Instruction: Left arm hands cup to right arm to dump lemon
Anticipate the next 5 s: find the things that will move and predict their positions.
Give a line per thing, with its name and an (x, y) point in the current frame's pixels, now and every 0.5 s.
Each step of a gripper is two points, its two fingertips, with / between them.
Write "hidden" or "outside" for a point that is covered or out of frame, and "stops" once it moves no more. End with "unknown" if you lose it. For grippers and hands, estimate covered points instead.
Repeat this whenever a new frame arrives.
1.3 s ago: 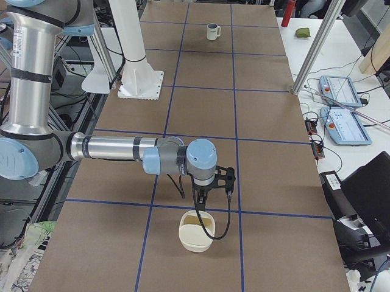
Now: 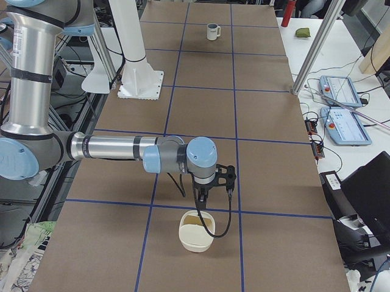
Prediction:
white mug: (213, 32) (213, 32) (213, 32) (213, 32) (213, 32) (215, 31) (223, 29) (232, 27) (237, 35) (241, 48) (243, 59)
robot's left gripper: outside outside/(226, 2) (223, 8)/(222, 13) (217, 17)/(216, 22) (214, 24)/(213, 29) (213, 29)/(213, 30) (217, 28)/(217, 28) (230, 22)/(230, 23) (234, 33)/(234, 33) (236, 46)/(236, 47) (240, 57)/(240, 57)
robot's right gripper: (206, 183)/(204, 204) (206, 182)/(204, 204) (206, 181)/(204, 203) (207, 181)/(205, 202) (206, 180)/(205, 202) (213, 175)/(212, 196) (219, 170)/(219, 192) (235, 147)/(240, 167) (250, 115)/(260, 129) (243, 87)/(252, 98) (228, 76)/(237, 86)

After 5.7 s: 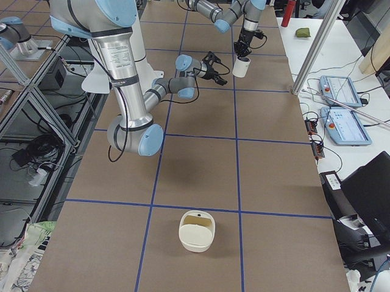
white mug: (241, 67) (234, 71) (228, 74) (227, 73) (225, 73) (225, 73) (225, 73) (226, 89) (227, 107) (229, 126) (219, 150)
robot's left gripper: (238, 63)/(238, 63) (230, 67)/(230, 67) (225, 70)/(225, 70) (223, 71)/(223, 71) (221, 71)/(221, 72) (220, 71)/(221, 72) (220, 67)/(224, 71) (225, 59)/(233, 65) (235, 50)/(245, 55) stops
robot's right gripper: (218, 75)/(226, 83) (218, 74)/(226, 83) (218, 75)/(226, 83) (218, 75)/(226, 84) (218, 76)/(226, 84) (218, 76)/(226, 84) (218, 76)/(226, 83) (219, 77)/(226, 85) (225, 96)/(231, 103) (227, 126)/(232, 135) (219, 150)/(221, 165)

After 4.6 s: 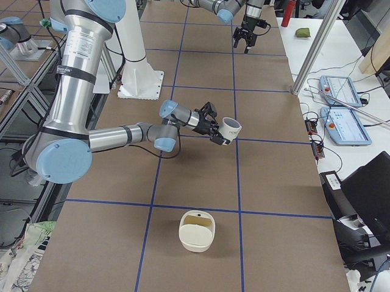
white mug: (229, 131) (215, 156) (201, 179) (188, 192) (186, 196) (188, 202) (193, 200) (198, 198) (202, 196) (202, 195) (200, 194)
yellow lemon: hidden hidden (198, 180) (186, 191) hidden hidden hidden hidden hidden hidden hidden
robot's right gripper: (226, 132)/(230, 143) (216, 154)/(218, 170) (199, 173)/(200, 191) (187, 181)/(187, 200) (187, 181)/(185, 198) (190, 187)/(186, 200) (197, 191)/(191, 201) (201, 190)/(194, 197) (209, 187)/(201, 192) (212, 186)/(204, 188) (207, 185)/(199, 185)

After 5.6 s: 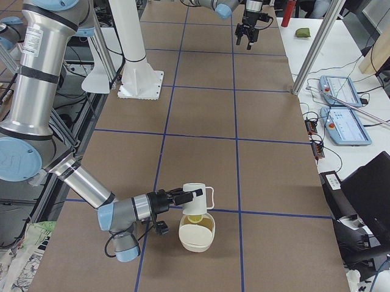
white mug: (196, 198) (195, 198) (195, 197) (196, 195) (198, 194) (202, 190) (210, 182) (243, 159) (271, 135) (287, 114) (278, 100)
robot's left gripper: (238, 47)/(248, 51) (239, 47)/(248, 51) (239, 47)/(249, 51) (239, 47)/(249, 51) (238, 47)/(248, 51) (238, 47)/(248, 51) (238, 47)/(248, 52) (239, 48)/(248, 52) (241, 46)/(251, 50) (245, 43)/(254, 47) (247, 41)/(256, 45)
robot's right gripper: (203, 191)/(196, 189) (203, 192)/(196, 188) (202, 190)/(195, 186) (202, 186)/(196, 186) (202, 182)/(198, 189) (197, 178)/(196, 192) (206, 169)/(206, 187) (237, 143)/(236, 165) (273, 124)/(275, 146) (284, 112)/(289, 127) (273, 102)/(278, 111)

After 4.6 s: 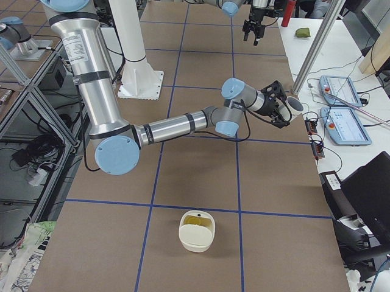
white mug: (291, 109) (274, 97) (256, 85) (244, 76) (238, 71) (238, 68) stops
robot's left gripper: (246, 42)/(255, 46) (247, 42)/(256, 46) (246, 43)/(255, 47) (246, 44)/(254, 48) (244, 47)/(252, 51) (241, 51)/(247, 55) (240, 53)/(245, 56) (237, 55)/(242, 59) (234, 59)/(238, 62) stops
robot's right gripper: (283, 110)/(288, 124) (269, 98)/(274, 106) (252, 86)/(257, 92) (240, 81)/(244, 86) (235, 75)/(239, 80) (235, 72)/(239, 76) stops

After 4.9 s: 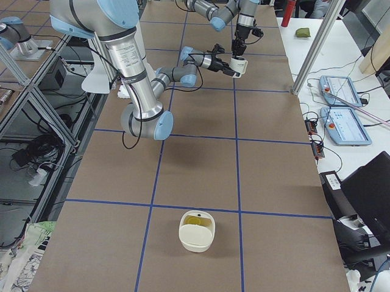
white mug: (238, 67) (244, 61) (250, 55) (255, 49) (257, 40) (259, 30) (245, 29) (231, 28) (222, 29) (220, 30) (217, 31)
robot's left gripper: (234, 62)/(236, 63) (235, 62)/(235, 62) (237, 60)/(237, 60) (251, 45)/(251, 45) (260, 31)/(260, 31) (256, 25)/(257, 25) (240, 21)/(240, 22) (226, 20)/(226, 21) (219, 25)/(219, 25) (217, 24)/(217, 27) (221, 16)/(219, 22)
robot's right gripper: (236, 70)/(240, 75) (235, 70)/(239, 76) (235, 71)/(239, 76) (235, 70)/(240, 76) (241, 68)/(247, 75) (254, 71)/(260, 83) (257, 79)/(260, 93) (248, 91)/(252, 104) (237, 100)/(241, 114) (234, 106)/(236, 120) (234, 114)/(238, 129)

